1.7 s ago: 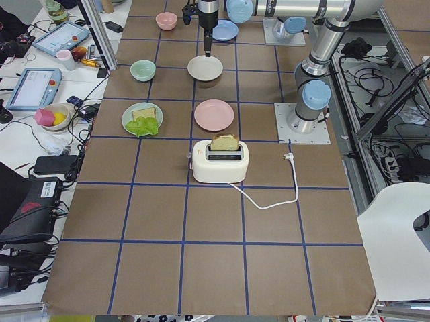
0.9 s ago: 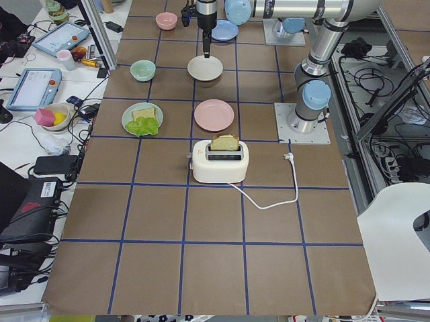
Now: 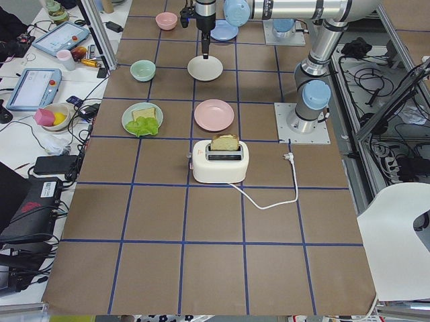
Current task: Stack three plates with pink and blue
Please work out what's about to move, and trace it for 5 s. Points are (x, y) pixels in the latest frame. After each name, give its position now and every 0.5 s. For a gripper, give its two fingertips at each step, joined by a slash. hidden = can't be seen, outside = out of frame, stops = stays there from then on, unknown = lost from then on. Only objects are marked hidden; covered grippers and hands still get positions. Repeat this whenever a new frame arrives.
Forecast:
blue plate: (223, 30) (223, 30) (223, 30) (223, 30) (223, 30) (223, 30) (220, 30) (215, 30) stops
left gripper: (206, 59)/(206, 56) (201, 63)/(201, 60) (197, 68)/(197, 65) (197, 74)/(197, 70) (203, 82)/(203, 79) (209, 90)/(209, 87) (213, 96)/(213, 92) (214, 99)/(214, 95) (212, 101)/(212, 97) stops
right gripper: outside outside outside outside outside (218, 21)/(218, 18) (219, 21)/(218, 18) (219, 20)/(218, 18) (219, 19)/(219, 16) (219, 14)/(218, 11) (218, 11)/(218, 8)

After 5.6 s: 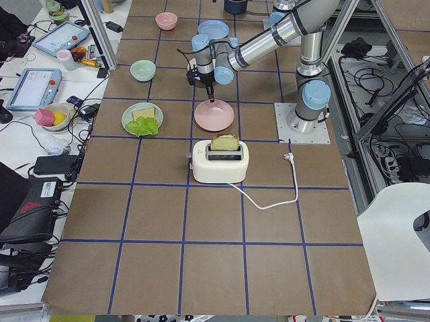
pink plate: (214, 115) (213, 114) (212, 112) (210, 110) (206, 99) (201, 82) (198, 69) (202, 65) (205, 62) stops
blue plate: (213, 30) (213, 30) (213, 30) (213, 30) (213, 29) (212, 28) (210, 26) (208, 23) (206, 20) stops
left gripper: (212, 103)/(212, 99) (213, 102)/(213, 100) (212, 99)/(212, 96) (210, 95)/(210, 93) (206, 85)/(206, 83) (200, 68)/(200, 66) (197, 57)/(197, 55) (199, 54)/(199, 52) stops
right gripper: outside (217, 9)/(216, 7) (217, 15)/(217, 12) (217, 20)/(217, 18) (217, 22)/(217, 20) (216, 21)/(216, 19) (214, 18)/(214, 16) (212, 15)/(212, 13) (210, 12)/(210, 10) stops

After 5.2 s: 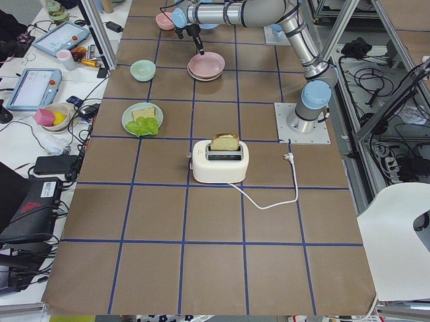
blue plate: (205, 19) (204, 19) (205, 19) (206, 20) (205, 26) (204, 36) (202, 47) (202, 53) (202, 57) (203, 61) (203, 62)
left gripper: (202, 54)/(202, 52) (202, 55)/(201, 52) (201, 53)/(200, 51) (199, 50)/(198, 48) (193, 46)/(193, 44) (184, 41)/(183, 39) (175, 37)/(174, 34) (172, 38)/(171, 35) (172, 43)/(171, 40) (171, 49)/(171, 45) (178, 49)/(178, 46)
right gripper: (208, 11)/(208, 9) (208, 11)/(208, 9) (208, 11)/(208, 9) (209, 12)/(209, 10) (209, 17)/(209, 15) (209, 26)/(209, 24) (208, 36)/(208, 34) (204, 36)/(204, 34) (199, 32)/(199, 30) (194, 28)/(193, 25) outside

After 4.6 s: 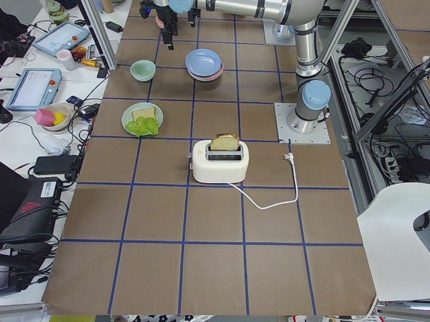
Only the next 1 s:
left gripper: (171, 50)/(171, 46) (180, 48)/(180, 46) (186, 48)/(186, 45)

